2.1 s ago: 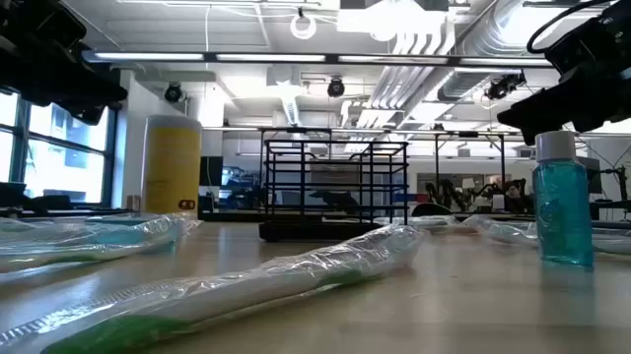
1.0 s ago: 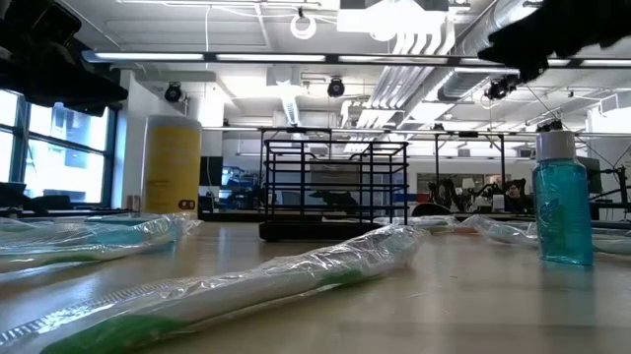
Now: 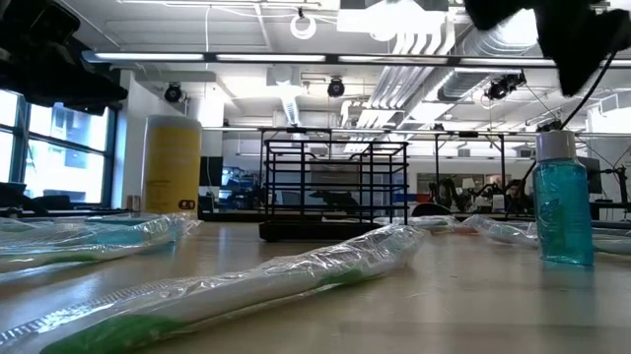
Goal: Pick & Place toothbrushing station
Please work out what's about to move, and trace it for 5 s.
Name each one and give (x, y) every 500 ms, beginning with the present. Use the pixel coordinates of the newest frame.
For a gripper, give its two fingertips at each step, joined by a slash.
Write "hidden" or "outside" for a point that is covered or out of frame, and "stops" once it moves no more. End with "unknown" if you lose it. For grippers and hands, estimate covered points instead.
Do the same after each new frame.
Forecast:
blue mouthwash bottle: (563, 199) (563, 199) (563, 199) (563, 199) (563, 199) (560, 199) (497, 158) (420, 107) (357, 67) (354, 67) (353, 97)
robot's right gripper: (553, 71)/(575, 102) (515, 106)/(552, 126) (516, 116)/(558, 133) (527, 163)/(572, 173) (540, 181)/(567, 186) (544, 183)/(559, 185) (527, 146)/(543, 152) (382, 32)/(395, 44) (359, 46)/(365, 56) (362, 50)/(362, 58) (357, 93)/(356, 98)

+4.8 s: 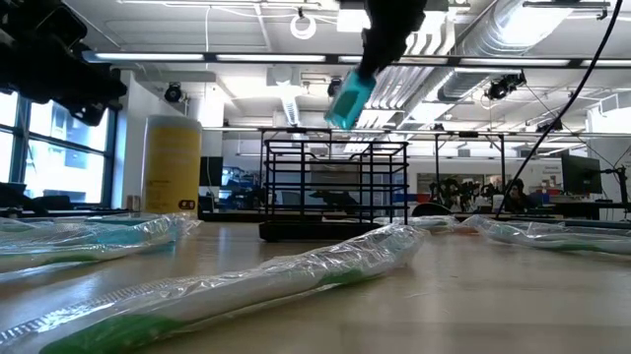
blue mouthwash bottle: (353, 92) (352, 104) (357, 131) (357, 139) (357, 141) (355, 144) (351, 144) (351, 141) (340, 106) (342, 122) (343, 154)
robot's left gripper: (124, 92)/(122, 90) (137, 98)/(135, 96) (144, 104)/(143, 102) (157, 105)/(156, 103) (182, 106)/(182, 105) (215, 112)/(214, 112) (215, 114)/(215, 114) (213, 115)/(213, 115) (212, 116)/(212, 115) (211, 117)/(211, 116) (206, 124)/(205, 123)
robot's right gripper: (361, 82)/(360, 87) (360, 92)/(358, 96) (364, 118)/(366, 123) (360, 125)/(365, 131) (359, 125)/(365, 132) (357, 130)/(363, 137) (351, 128)/(356, 135) (361, 133)/(360, 137) (350, 94)/(346, 98) (352, 113)/(347, 116) (352, 141)/(347, 144)

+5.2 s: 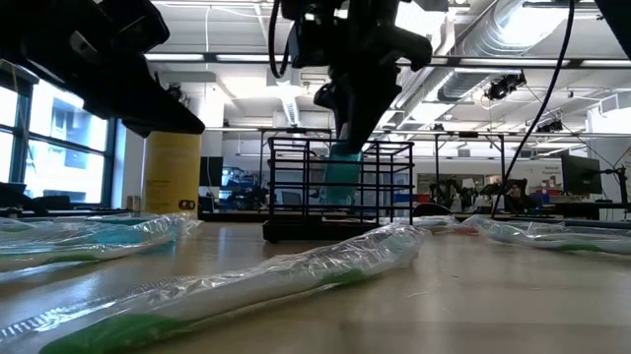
blue mouthwash bottle: (343, 166) (342, 182) (339, 184) (336, 185) (337, 185) (338, 185) (344, 185) stops
robot's left gripper: (199, 128)/(198, 127) (193, 135)/(192, 134) (190, 141)/(189, 140) (189, 142)/(188, 141) (186, 143)/(185, 142) (185, 145)/(184, 144) (185, 145)/(184, 144) (185, 145)/(184, 144) stops
robot's right gripper: (352, 154)/(346, 156) (351, 167)/(345, 168) (348, 175)/(342, 176) (348, 178)/(342, 179) (349, 178)/(342, 180) (350, 179)/(342, 180) (352, 180)/(344, 181) (351, 171)/(345, 173) (354, 166)/(347, 168) stops

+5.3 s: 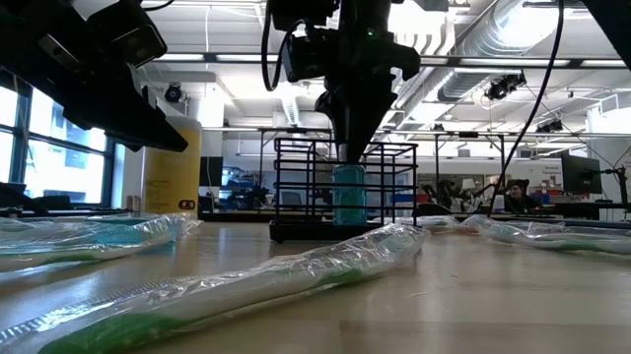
robot's left gripper: (180, 145)/(179, 144) (180, 146)/(179, 145) (179, 147)/(178, 146) (176, 147)/(175, 145) (166, 108)/(164, 106) (136, 101)/(133, 99) (138, 91)/(136, 90) (162, 87)/(160, 86) (175, 70)/(171, 68) (172, 80)/(143, 65) (111, 155)/(72, 143)
robot's right gripper: (357, 165)/(350, 166) (366, 163)/(358, 164) (353, 129)/(347, 133) (355, 71)/(351, 77) outside outside (564, 50)/(568, 52) (533, 64)/(537, 65) (524, 60)/(527, 61) (509, 52)/(512, 54) (498, 45)/(500, 46)

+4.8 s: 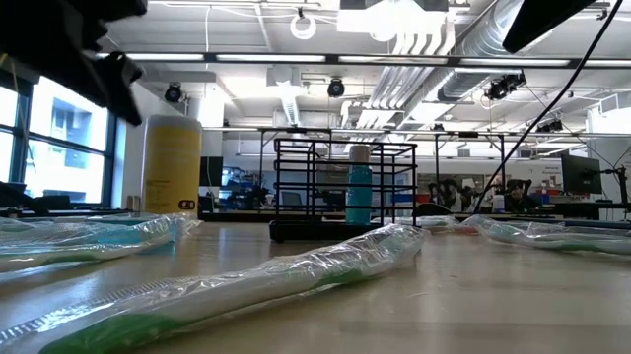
blue mouthwash bottle: (115, 234) (115, 234) (115, 234) (115, 234) (119, 230) (146, 129) hidden hidden hidden hidden hidden
robot's left gripper: (136, 125)/(102, 110) (94, 185)/(57, 179) (90, 223)/(54, 232) (94, 230)/(62, 242) (93, 230)/(81, 235) (118, 148)/(106, 151) outside outside outside outside outside
robot's right gripper: (504, 49)/(506, 50) (498, 45)/(500, 46) (496, 44)/(498, 45) (493, 41)/(494, 42) (492, 41)/(494, 42) (487, 34)/(489, 38) outside outside outside outside outside

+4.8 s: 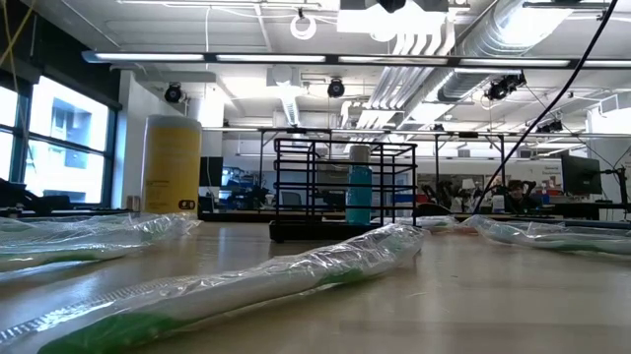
blue mouthwash bottle: hidden hidden (320, 1) (315, 2) (309, 3) (310, 3) (311, 3) (311, 4) (312, 4) (305, 6) (289, 13)
robot's right gripper: outside outside outside outside outside outside outside outside outside/(307, 1) outside/(307, 3) outside/(359, 24)

